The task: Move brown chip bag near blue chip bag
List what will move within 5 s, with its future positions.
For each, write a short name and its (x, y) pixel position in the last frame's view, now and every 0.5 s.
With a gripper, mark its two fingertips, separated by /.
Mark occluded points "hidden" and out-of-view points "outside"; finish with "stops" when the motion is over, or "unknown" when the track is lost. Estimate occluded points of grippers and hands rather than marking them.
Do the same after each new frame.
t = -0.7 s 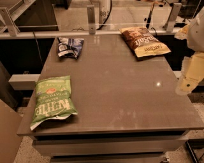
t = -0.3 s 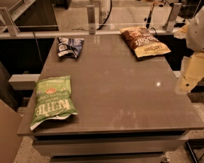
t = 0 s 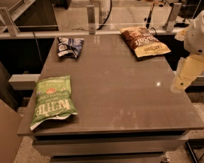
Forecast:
robot gripper: (175, 90)/(176, 37) (167, 88)/(180, 43) (162, 85)/(179, 44) (157, 81)/(177, 43) (153, 77)/(175, 42) (151, 74)/(173, 41) (149, 71)/(171, 40) (143, 66)/(166, 39) (138, 61)/(160, 38) (134, 58)/(155, 37) (133, 58)/(151, 39)

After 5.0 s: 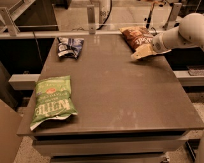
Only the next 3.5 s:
brown chip bag: (143, 41) (142, 40) (135, 39) (125, 40) (120, 42) (115, 42) (104, 40) (97, 38)
blue chip bag: (70, 48) (70, 48) (70, 48) (70, 48) (70, 48) (70, 48) (69, 47) (64, 48)
robot gripper: (133, 58)/(151, 39) (134, 56)/(145, 43) (136, 49)/(139, 44) (133, 37)/(136, 34) (131, 34)/(133, 31) (126, 34)/(128, 31) (115, 30)/(117, 28) (107, 26)/(109, 23)

